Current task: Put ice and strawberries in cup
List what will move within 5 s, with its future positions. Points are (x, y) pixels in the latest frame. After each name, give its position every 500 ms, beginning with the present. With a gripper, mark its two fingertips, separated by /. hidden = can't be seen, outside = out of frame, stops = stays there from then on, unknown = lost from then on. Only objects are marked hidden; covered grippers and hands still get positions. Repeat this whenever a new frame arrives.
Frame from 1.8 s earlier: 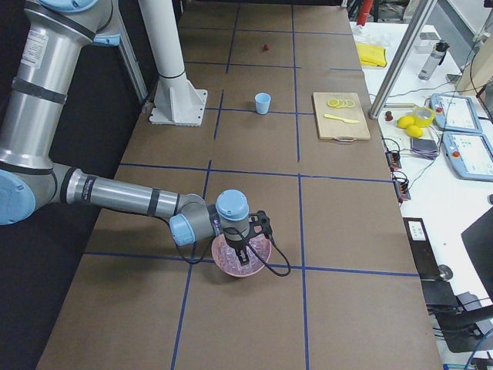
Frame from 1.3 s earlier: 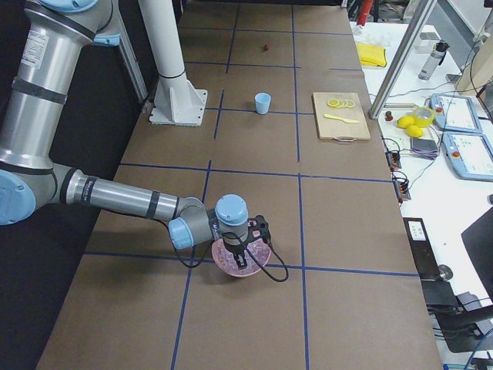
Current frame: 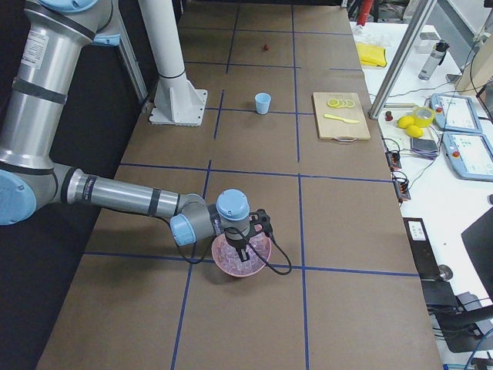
clear ice cube: (245, 261) (260, 216) (275, 172) (281, 133) (278, 113) (270, 102) hidden hidden hidden hidden hidden
robot's left gripper: outside outside outside outside outside outside outside outside outside outside/(281, 1) (279, 6)/(278, 12)
robot's right gripper: (240, 248)/(242, 253) (248, 211)/(250, 217) (270, 167)/(272, 171) (280, 126)/(281, 131) (274, 104)/(274, 108) (269, 98)/(269, 101) (265, 96)/(265, 98) (263, 94)/(263, 97) (264, 88)/(263, 98) (267, 82)/(266, 95) (272, 89)/(274, 102)

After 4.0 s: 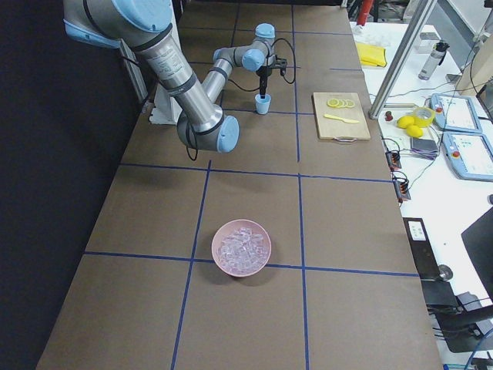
robot's left gripper: outside outside/(281, 2) (279, 7)/(278, 13) (273, 21)/(272, 28) (269, 37)/(269, 44) (269, 43)/(269, 50) stops
robot's right gripper: (264, 87)/(263, 98) (268, 82)/(266, 95) (273, 90)/(274, 103) (276, 100)/(280, 114) (276, 112)/(281, 127) (277, 116)/(282, 131) stops

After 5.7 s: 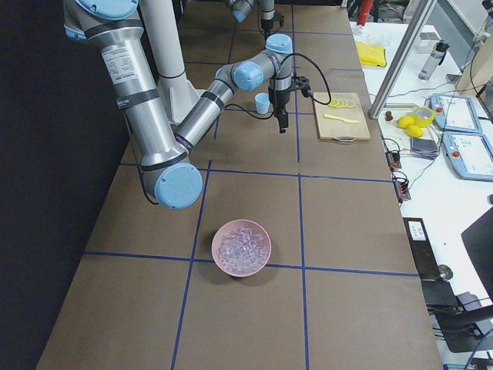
red strawberry: hidden hidden hidden (262, 36) (263, 48) (263, 62) (263, 76) hidden hidden hidden hidden
robot's left gripper: (266, 47)/(266, 49) (263, 41)/(262, 43) (262, 33)/(262, 35) (266, 33)/(266, 36) (263, 48)/(263, 50) (262, 69)/(262, 72) (262, 80)/(262, 83) (259, 90)/(260, 93) (259, 94)/(259, 98) (259, 96)/(260, 100) (259, 91)/(260, 101)
robot's right gripper: (277, 117)/(282, 132) (277, 117)/(282, 131) (278, 117)/(283, 132) (280, 125)/(284, 142) (278, 141)/(283, 159) (279, 149)/(283, 168) stops

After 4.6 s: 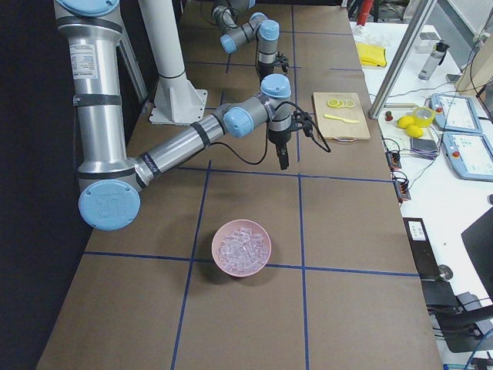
robot's left gripper: (259, 96)/(260, 100) (259, 90)/(260, 101) (265, 70)/(265, 81) (274, 36)/(271, 47) (281, 11)/(277, 20) outside/(282, 2) outside outside/(282, 0) outside/(284, 0) outside outside
robot's right gripper: (280, 149)/(284, 168) (280, 150)/(284, 168) (282, 157)/(287, 176) (287, 193)/(294, 216) (288, 228)/(293, 256) (286, 232)/(290, 260) (287, 232)/(290, 261) (289, 230)/(292, 259) (289, 234)/(292, 262) stops

